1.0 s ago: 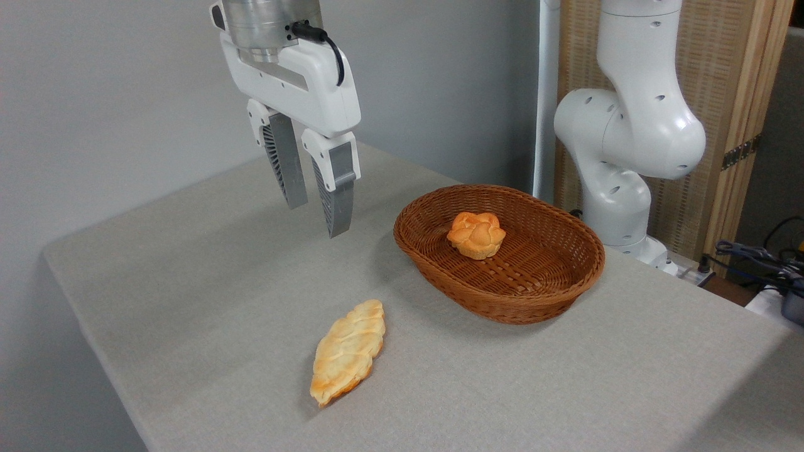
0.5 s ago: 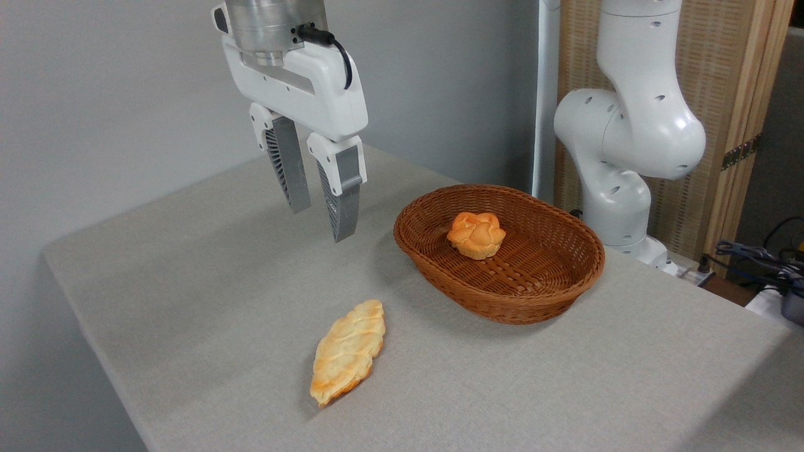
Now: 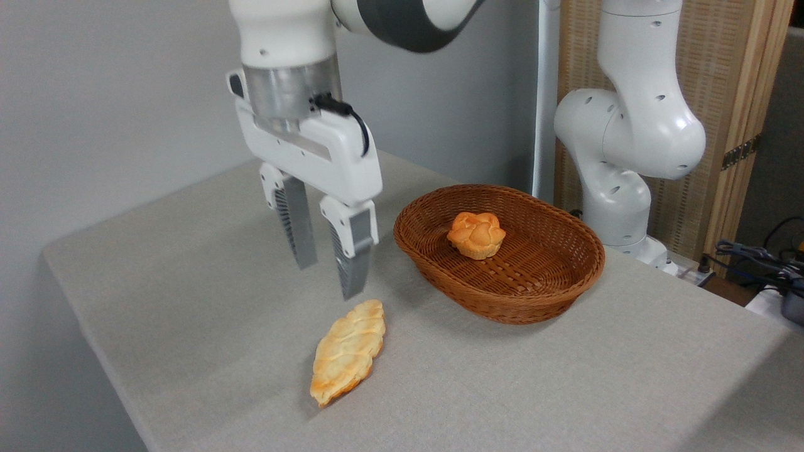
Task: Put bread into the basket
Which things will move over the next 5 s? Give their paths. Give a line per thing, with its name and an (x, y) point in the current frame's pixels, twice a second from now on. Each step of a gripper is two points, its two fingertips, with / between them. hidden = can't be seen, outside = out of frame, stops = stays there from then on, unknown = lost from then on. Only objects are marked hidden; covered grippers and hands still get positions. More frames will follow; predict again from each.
long pale yellow bread: (348, 352) (348, 352) (348, 351) (349, 351) (359, 341) (399, 289) (439, 237) (469, 207) (484, 211) (485, 222) (503, 254)
robot gripper: (308, 266)/(353, 296) (327, 320)/(383, 339) (322, 328)/(378, 346) (325, 331)/(379, 349) (339, 322)/(388, 341) (389, 271)/(424, 287) (439, 220)/(460, 233) (475, 194)/(487, 205) (492, 205)/(500, 216) (491, 198)/(503, 220) (486, 191)/(496, 215)

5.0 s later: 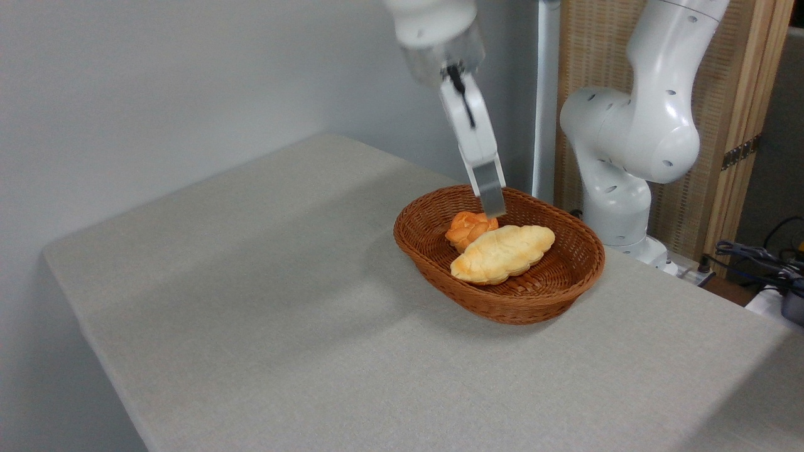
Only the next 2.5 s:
robot gripper: (486, 191)/(496, 215) (368, 184)/(398, 219) (314, 191)/(351, 226) (303, 199)/(342, 231) (310, 205)/(350, 236) (318, 211)/(358, 241)

